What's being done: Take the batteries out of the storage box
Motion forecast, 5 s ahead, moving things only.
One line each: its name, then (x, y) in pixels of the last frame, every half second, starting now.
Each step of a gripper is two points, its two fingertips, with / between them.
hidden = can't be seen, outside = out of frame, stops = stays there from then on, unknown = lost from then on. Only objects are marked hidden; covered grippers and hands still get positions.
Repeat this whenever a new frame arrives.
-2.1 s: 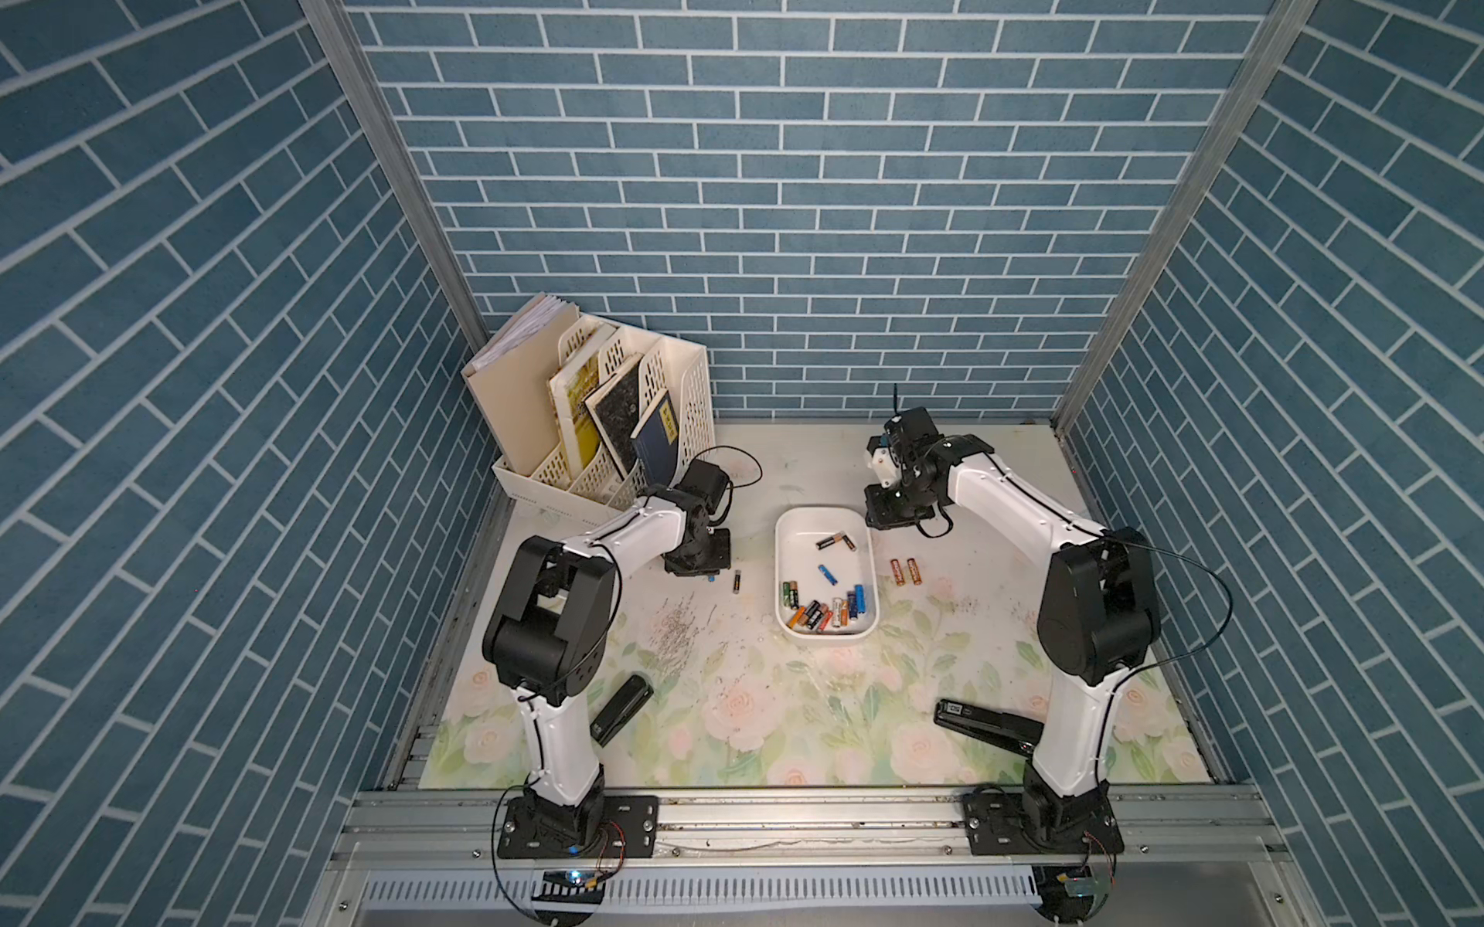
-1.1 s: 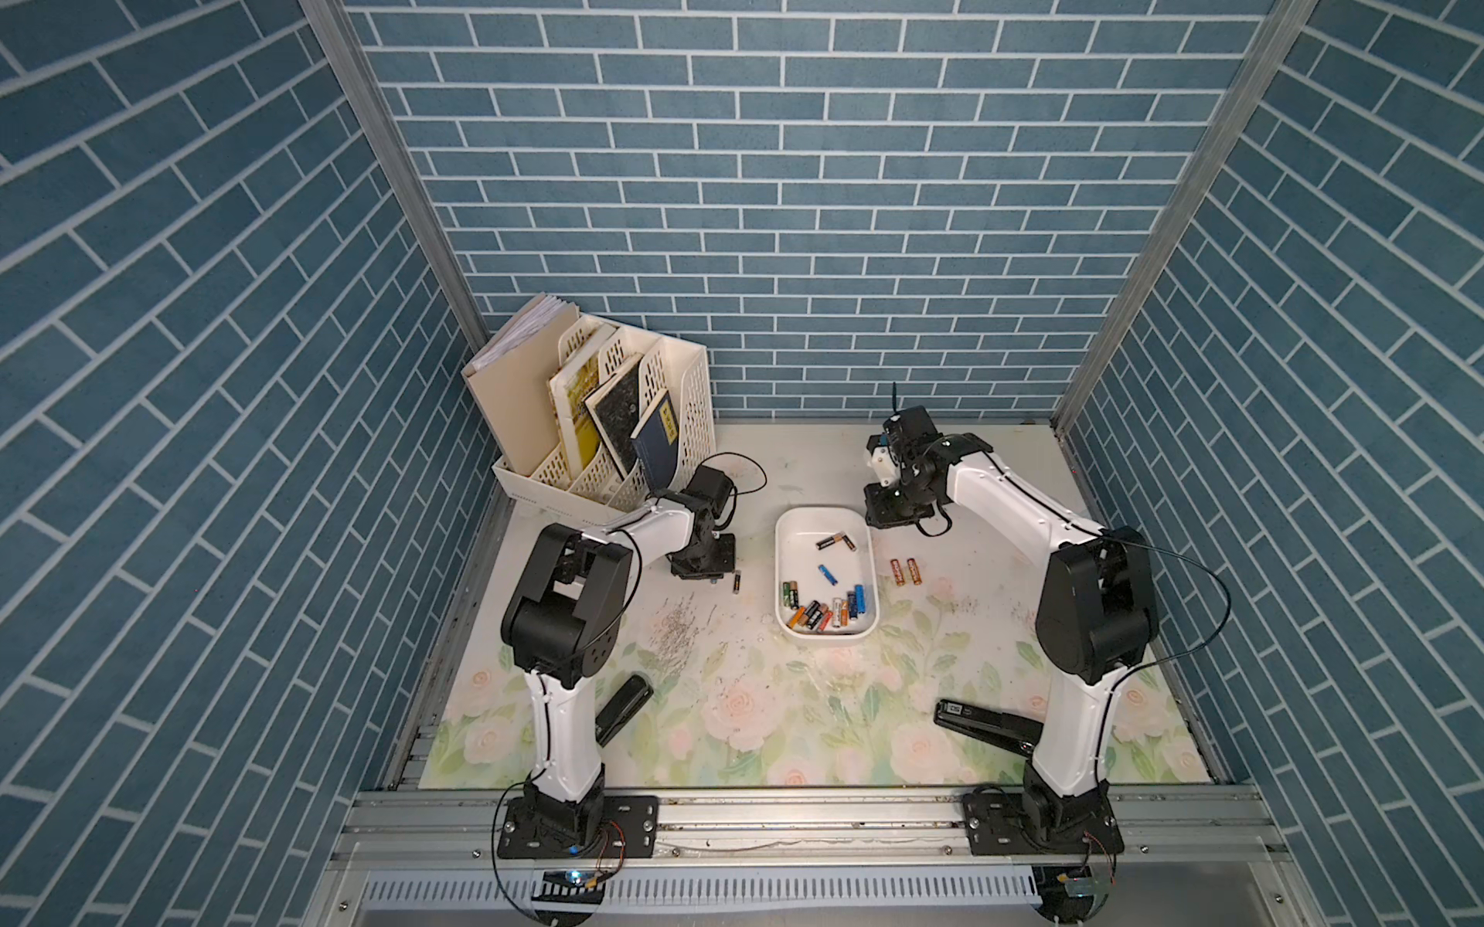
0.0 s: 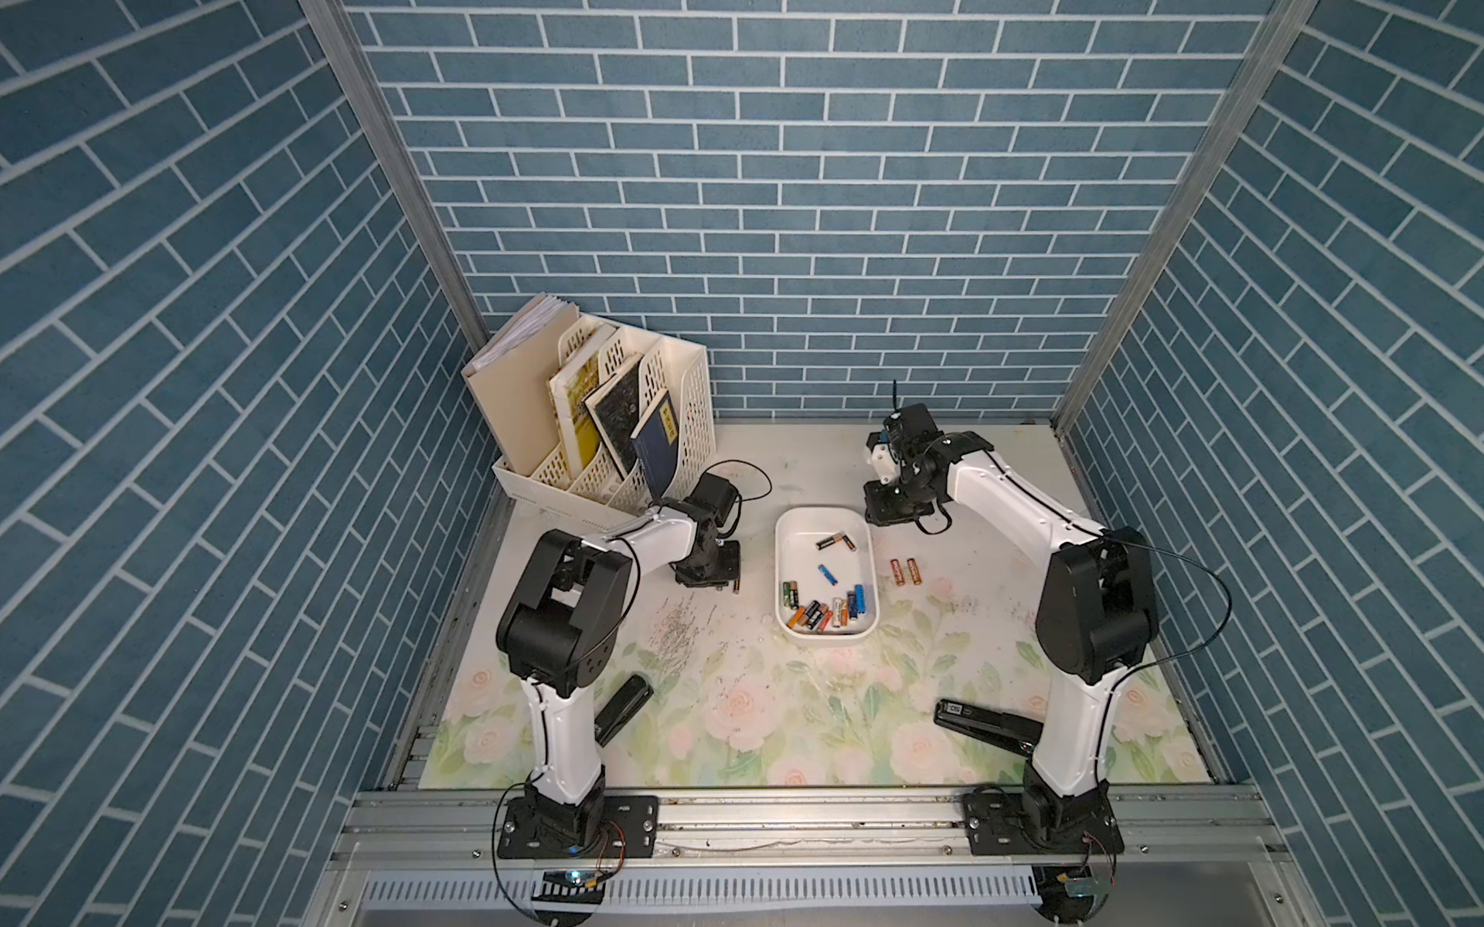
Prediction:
blue battery: (828, 575) (828, 575) (828, 575) (828, 575) (828, 575) (828, 575) (828, 575) (827, 556) (890, 519) (930, 559) (933, 574)
robot's right gripper: (867, 519)/(877, 517) (866, 519)/(877, 517) (850, 525)/(861, 523) (816, 562)/(827, 558) (818, 569)/(828, 565) (820, 575)/(828, 572) (820, 574)/(824, 572) (818, 551)/(822, 549) (877, 507)/(882, 507) (931, 563)/(937, 563) (931, 570)/(936, 570)

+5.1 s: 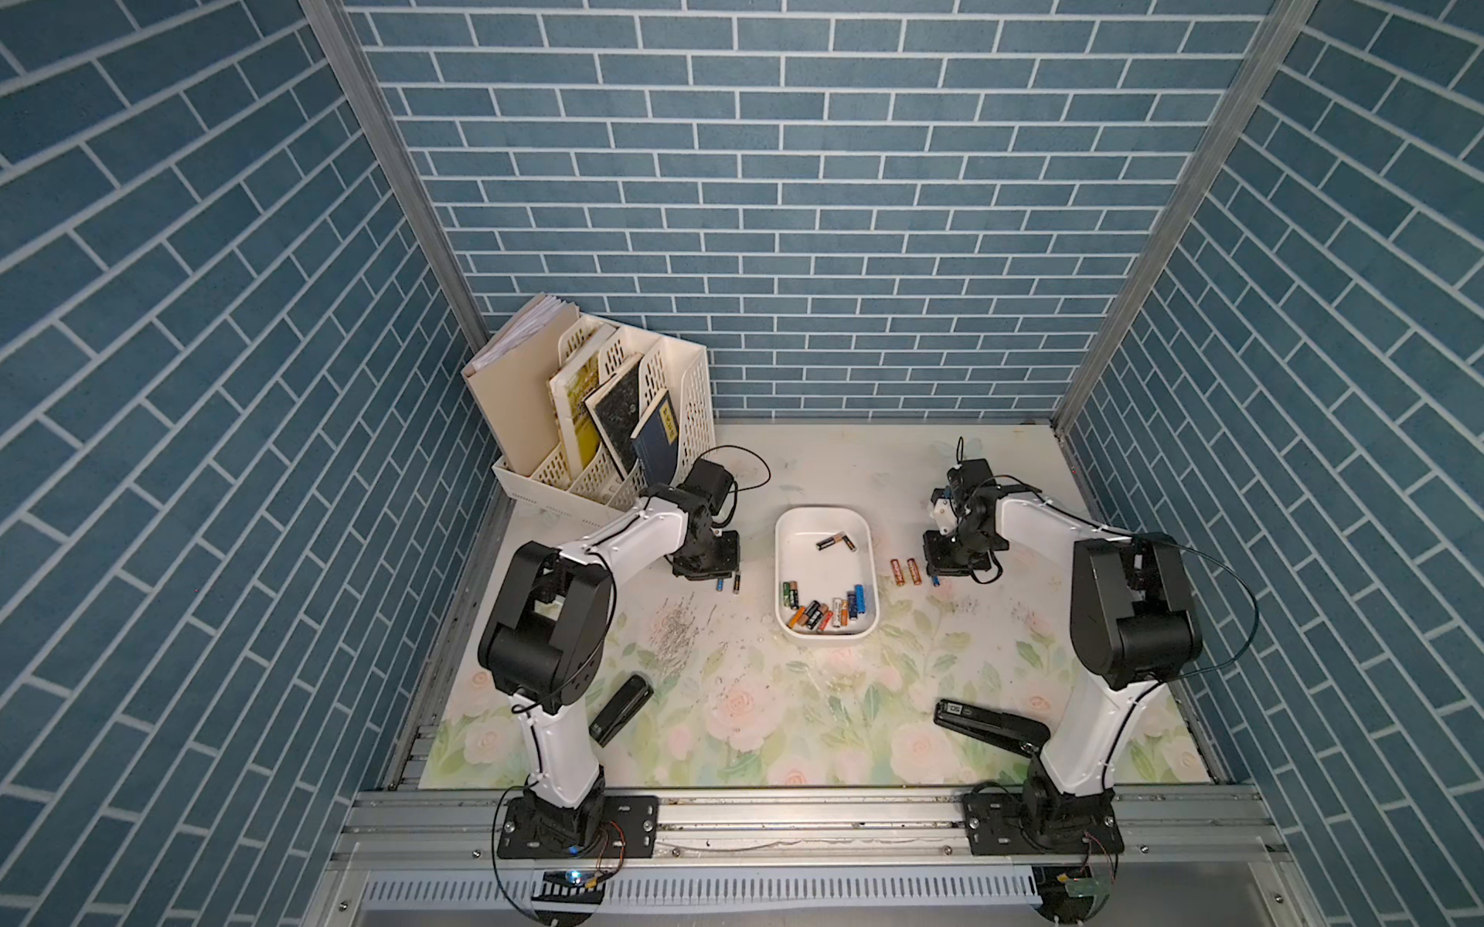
robot's left gripper: (718, 575)/(730, 574) (717, 575)/(730, 574) (717, 575)/(731, 574) (717, 575)/(730, 574) (721, 556)/(737, 554) (784, 548)/(803, 551) (788, 590)/(808, 595) stops
robot's right gripper: (930, 572)/(935, 572) (928, 568)/(933, 568) (926, 570)/(935, 571) (925, 569)/(936, 569) (926, 541)/(937, 541) stops

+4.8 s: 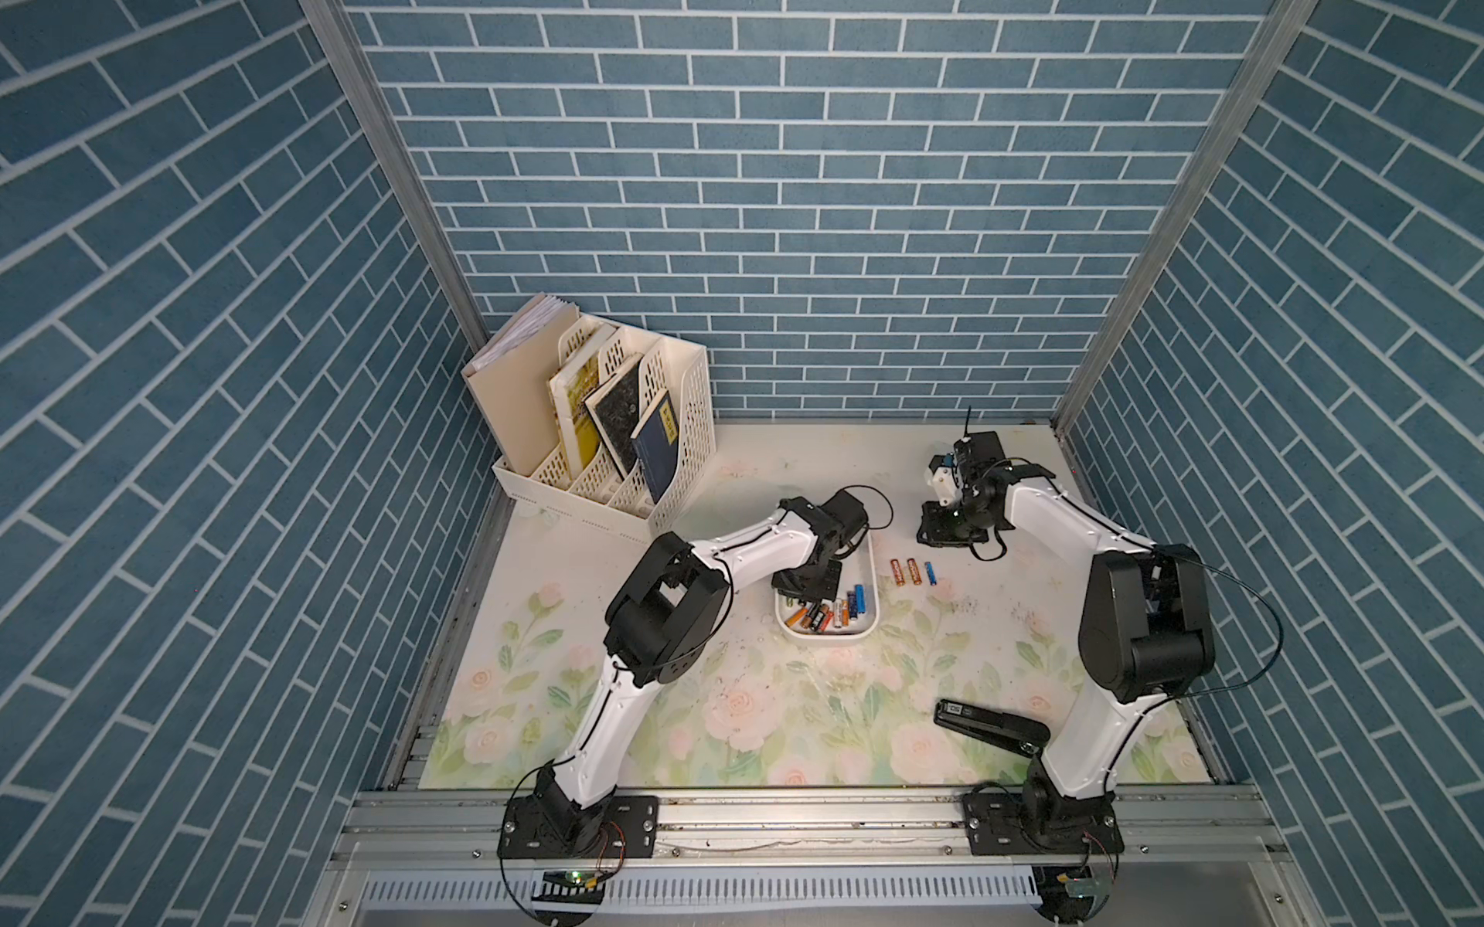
robot's left gripper: (800, 594)/(809, 596) (799, 565)/(808, 566) (726, 543)/(736, 543) (697, 569)/(706, 569) (699, 576)/(708, 575) (700, 583)/(710, 582) (699, 583)/(712, 582) (699, 583)/(713, 582) (690, 575)/(708, 574) (688, 564)/(708, 563) (684, 562)/(705, 561)
robot's right gripper: (918, 539)/(929, 539) (917, 538)/(928, 538) (914, 531)/(925, 531) (913, 536)/(924, 536) (912, 539)/(923, 539) (912, 540)/(923, 540) (911, 538)/(922, 538) (908, 537)/(919, 536) (866, 528)/(878, 526) (827, 538)/(846, 536) (820, 532)/(842, 532)

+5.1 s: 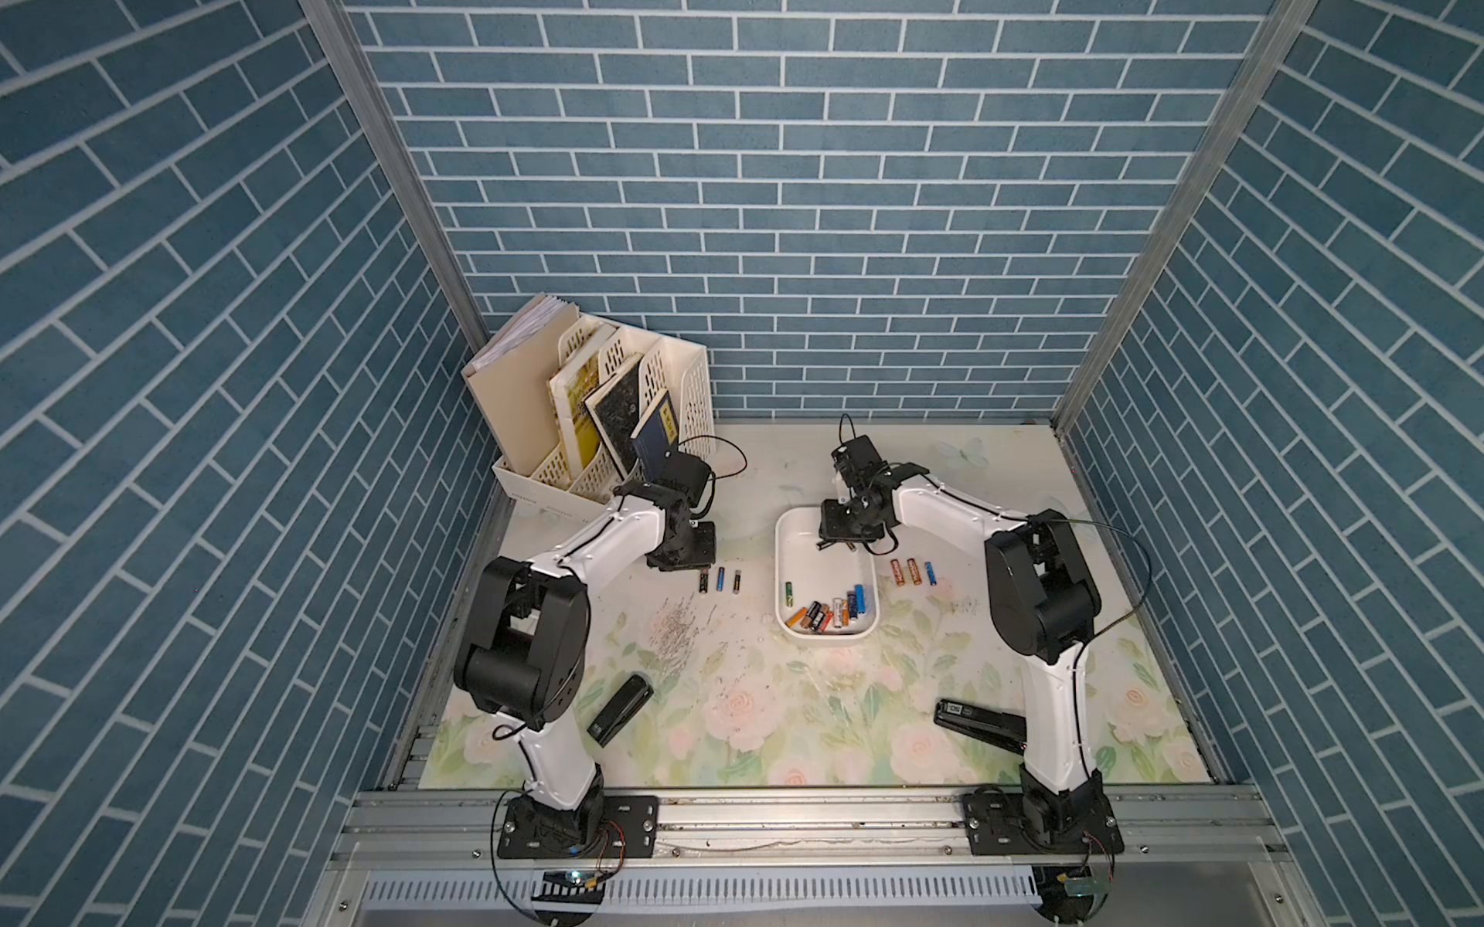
black and copper battery: (828, 542) hidden hidden hidden (869, 510) (926, 527) (946, 570) stops
robot's right gripper: (820, 534)/(841, 534) (811, 542)/(830, 541) (815, 548)/(824, 547) (813, 550)/(820, 549) (825, 520)/(832, 519) (928, 527)/(936, 527) (944, 565)/(951, 565) stops

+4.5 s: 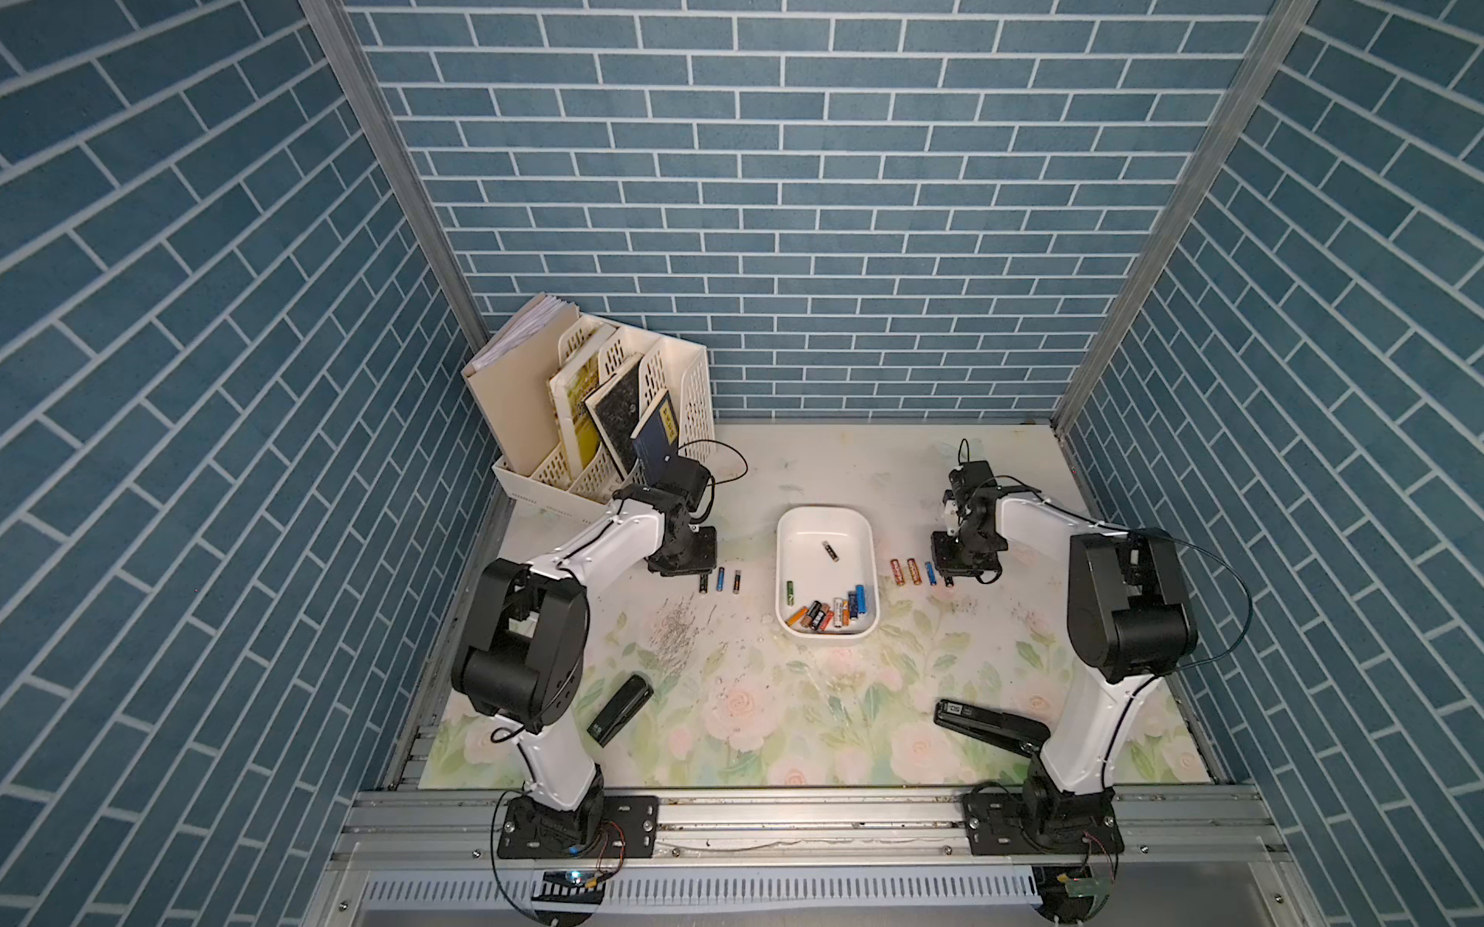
robot's left gripper: (688, 568)/(708, 566) (688, 568)/(708, 567) (689, 567)/(710, 565) (722, 535)/(742, 535) (789, 515)/(809, 516) (817, 531)/(837, 534) (818, 542)/(838, 545) (818, 547)/(831, 549) (819, 550)/(827, 552) (819, 548)/(827, 550) (811, 527)/(819, 528)
robot's right gripper: (943, 572)/(952, 572) (941, 573)/(952, 573) (940, 569)/(953, 569) (940, 546)/(953, 547) stops

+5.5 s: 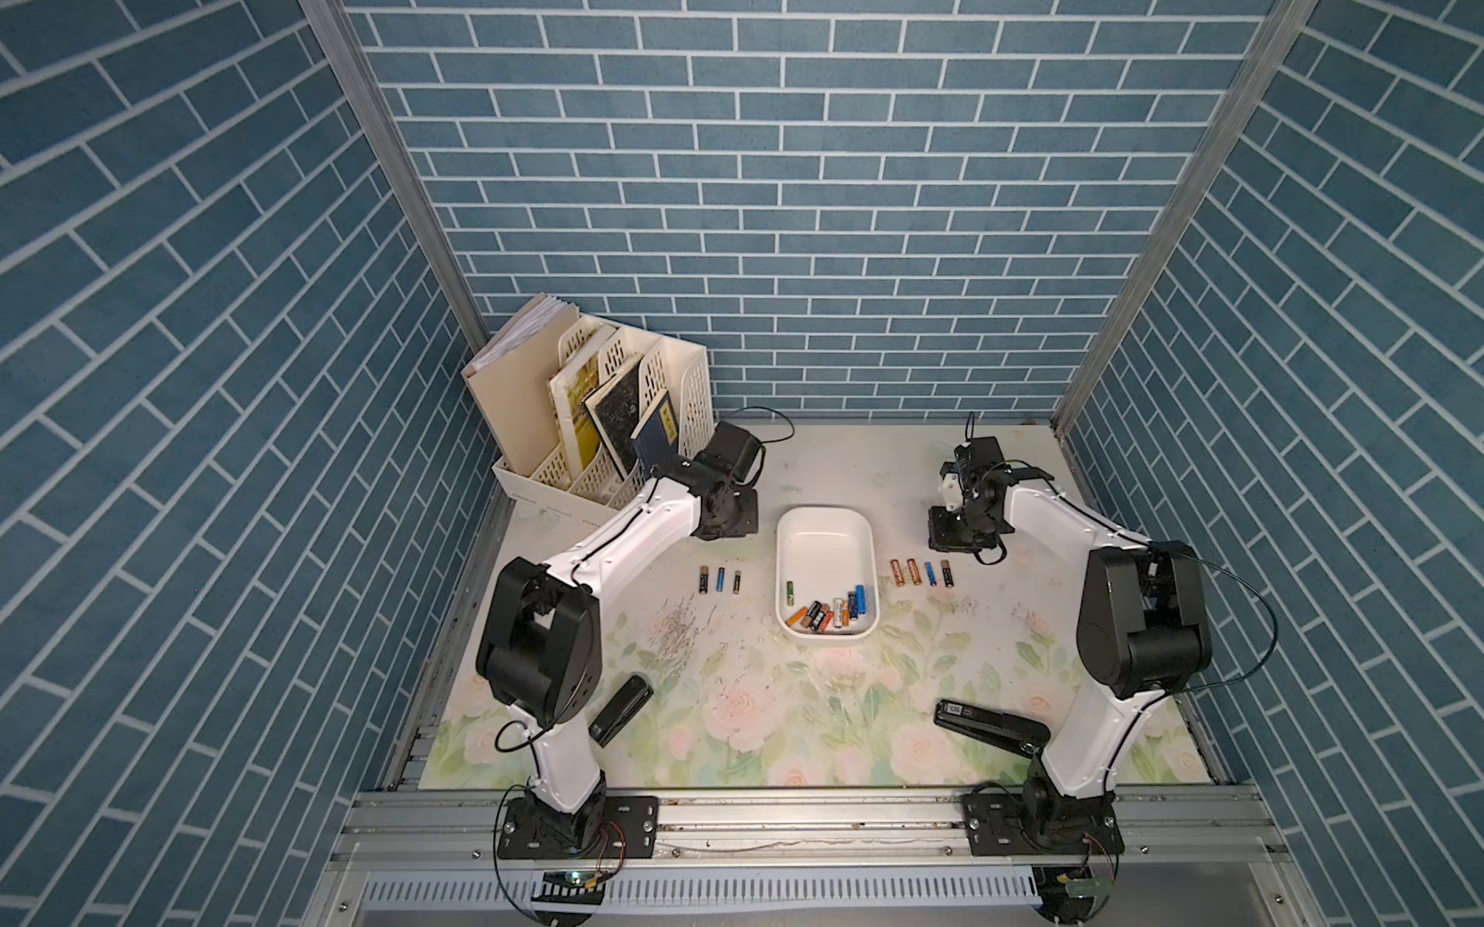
robot's left gripper: (731, 524)/(739, 523) (679, 554)/(686, 554) (680, 569)/(687, 568) (683, 575)/(690, 575) (682, 576)/(689, 575) (675, 568)/(689, 568) (694, 527)/(724, 525) (756, 592)/(795, 592) (774, 619)/(789, 619) (784, 611)/(789, 612) (776, 584)/(782, 584)

